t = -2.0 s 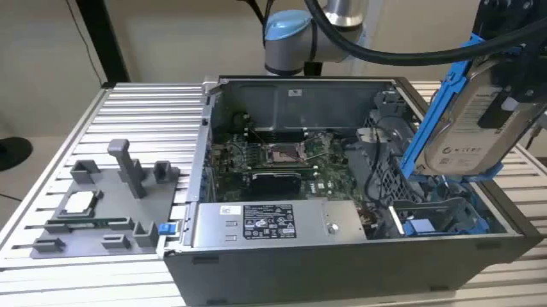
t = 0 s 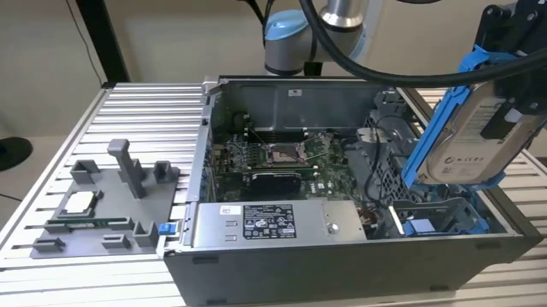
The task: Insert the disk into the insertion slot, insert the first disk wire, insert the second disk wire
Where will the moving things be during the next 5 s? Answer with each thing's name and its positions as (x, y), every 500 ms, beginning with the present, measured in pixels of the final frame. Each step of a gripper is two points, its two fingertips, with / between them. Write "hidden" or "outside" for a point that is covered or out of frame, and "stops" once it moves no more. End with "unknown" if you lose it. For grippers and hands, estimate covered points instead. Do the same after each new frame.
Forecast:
hard disk in blue caddy: (480, 122) (480, 124) (480, 125) (480, 127) (480, 128) (479, 127) (477, 126) (476, 127) (478, 133) (479, 139) (480, 146)
gripper: (483, 126)/(483, 126) (483, 130)/(483, 130) (483, 132)/(483, 132) (483, 132)/(483, 132) (483, 132)/(483, 132) (483, 132)/(483, 132) (481, 132)/(481, 132) (476, 128)/(476, 128) (480, 137)/(480, 137) (482, 146)/(482, 146) (484, 151)/(484, 151)

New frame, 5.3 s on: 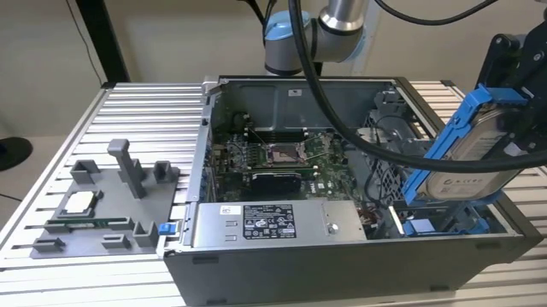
hard disk in blue caddy: (480, 149) (481, 150) (482, 154) (484, 159) (479, 163) (475, 167) (470, 171) (466, 175) (464, 177) (461, 180) (459, 183)
gripper: (485, 151)/(485, 151) (485, 152)/(485, 152) (485, 154)/(485, 154) (487, 159)/(487, 159) (484, 163)/(484, 163) (478, 165)/(478, 165) (474, 167)/(474, 167) (471, 169)/(471, 169) (468, 172)/(468, 172) (465, 173)/(465, 173) (463, 175)/(463, 175)

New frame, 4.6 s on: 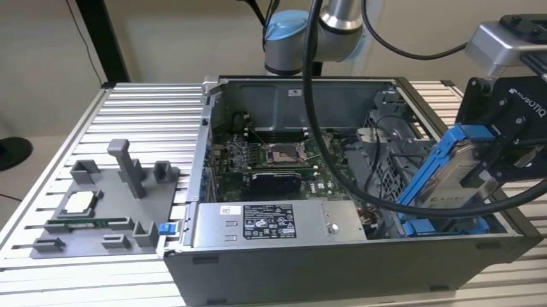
hard disk in blue caddy: (461, 181) (458, 184) (456, 186) (453, 189) (449, 194) (447, 196) (447, 197) (426, 226) (425, 230) stops
gripper: (465, 174)/(465, 174) (463, 175)/(463, 175) (462, 177)/(462, 177) (458, 181)/(458, 181) (455, 186)/(455, 186) (452, 189)/(452, 189) (448, 177)/(461, 198) (442, 157)/(477, 213) (443, 154)/(479, 211) (445, 150)/(481, 206) (444, 145)/(481, 201)

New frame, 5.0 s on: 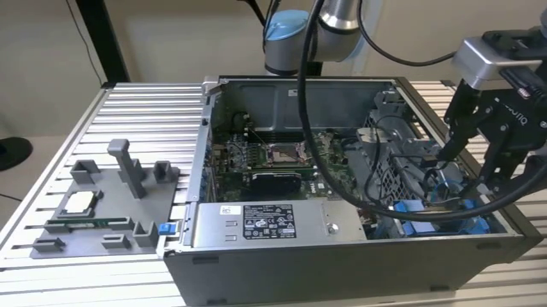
gripper: (444, 145)/(481, 201) (437, 140)/(472, 194) (430, 136)/(463, 189) (425, 132)/(456, 182) (421, 128)/(451, 176) (421, 129)/(451, 177) (420, 131)/(450, 179) (429, 160)/(429, 160) (430, 162)/(430, 162) (436, 172)/(436, 172) (443, 182)/(443, 182)

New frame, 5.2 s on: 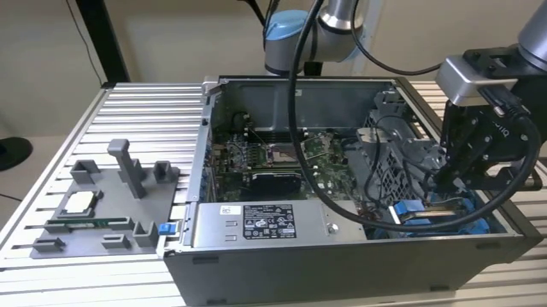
gripper: (445, 184)/(445, 184) (450, 185)/(450, 185) (455, 186)/(455, 186) (458, 188)/(458, 188) (458, 192)/(458, 192) (456, 195)/(456, 195) stops

